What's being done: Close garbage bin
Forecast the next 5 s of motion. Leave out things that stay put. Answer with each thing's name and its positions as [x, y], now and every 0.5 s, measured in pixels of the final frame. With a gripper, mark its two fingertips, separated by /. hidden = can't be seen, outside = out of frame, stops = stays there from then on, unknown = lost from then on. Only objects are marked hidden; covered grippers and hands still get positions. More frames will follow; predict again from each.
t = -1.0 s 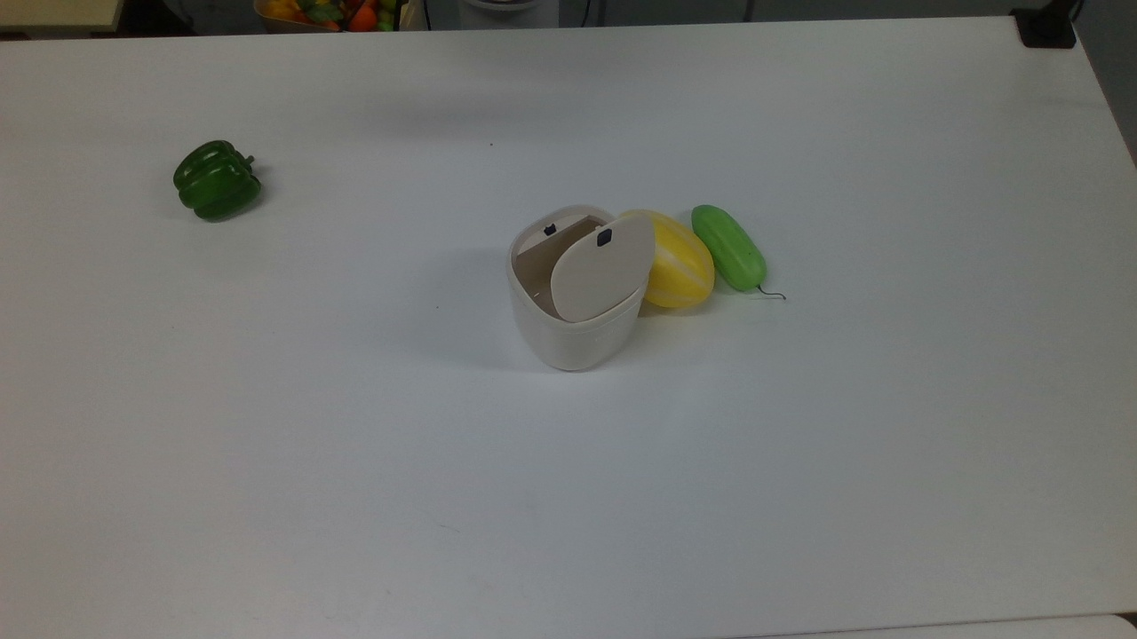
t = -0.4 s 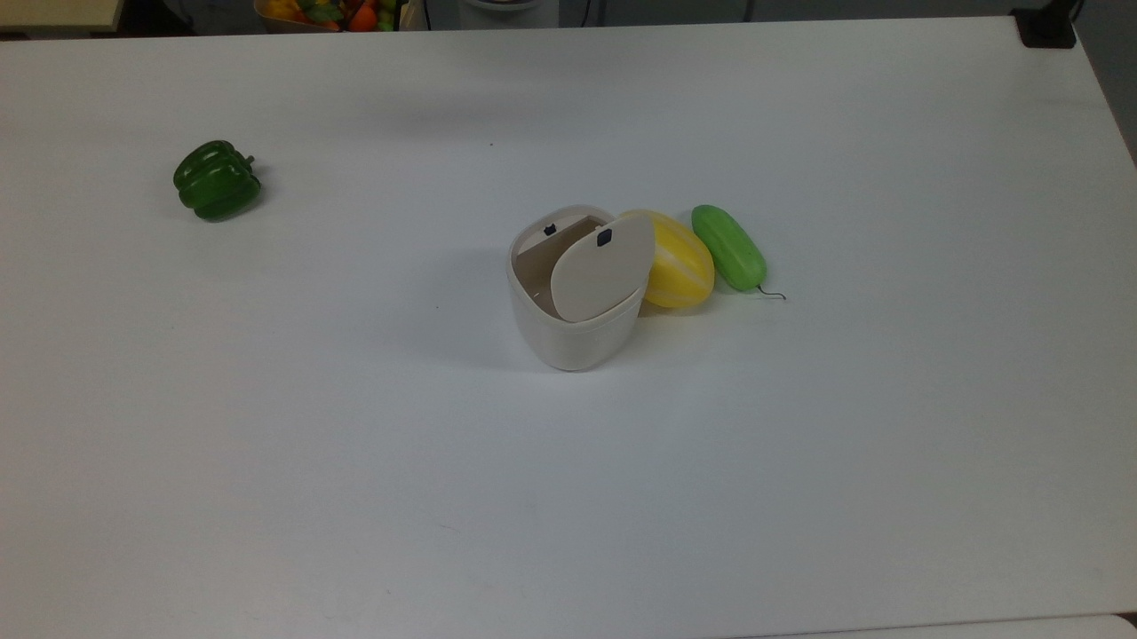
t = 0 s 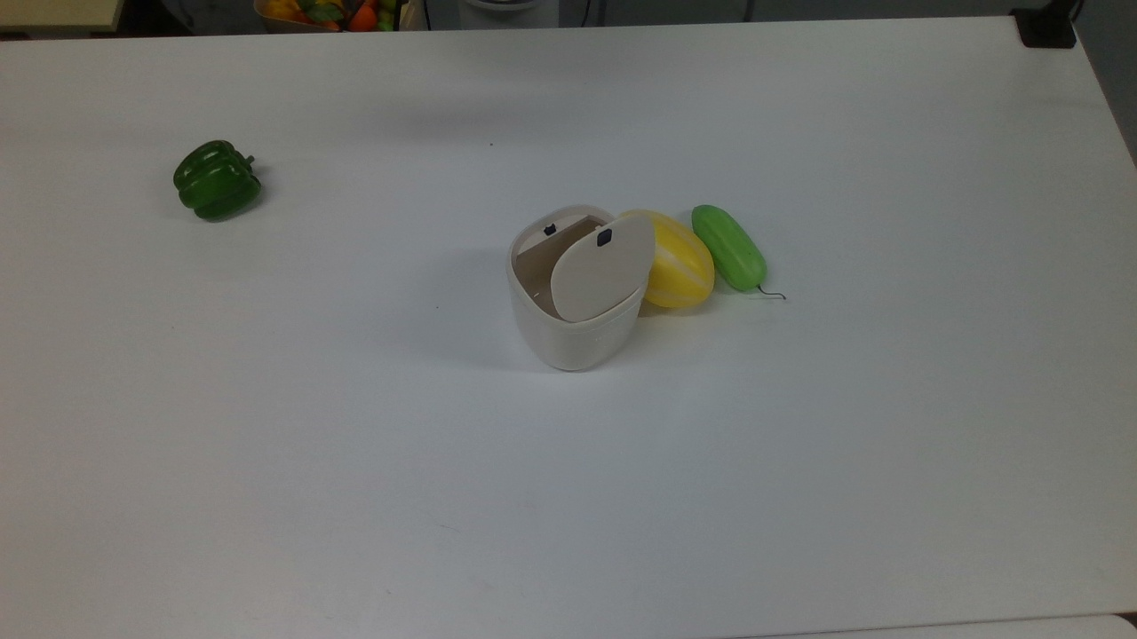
gripper: [270, 3]/[358, 14] [271, 39]/[359, 50] [291, 40]/[375, 45] [342, 24]/[376, 24] [395, 29]/[407, 28] [412, 53]/[412, 53] [446, 108]/[447, 107] [474, 172]/[475, 172] [538, 218]/[539, 217] [594, 245]/[595, 245] [614, 275]/[615, 274]

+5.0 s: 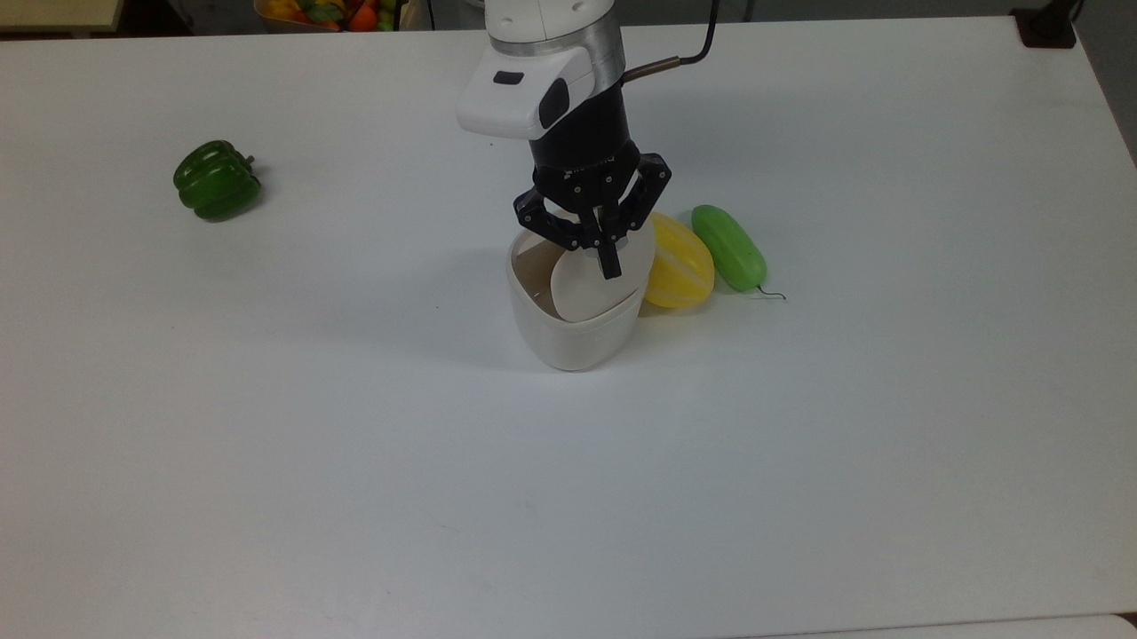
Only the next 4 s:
white garbage bin lid: [602, 268] [588, 259] [581, 259] [577, 263] stops
gripper: [614, 274]/[614, 274] [589, 242]/[590, 241] [574, 246]/[575, 245] [568, 256]/[569, 255] [568, 258]/[568, 257] [526, 254]/[526, 254] [418, 133]/[448, 131] outside/[366, 10] outside/[329, 1]

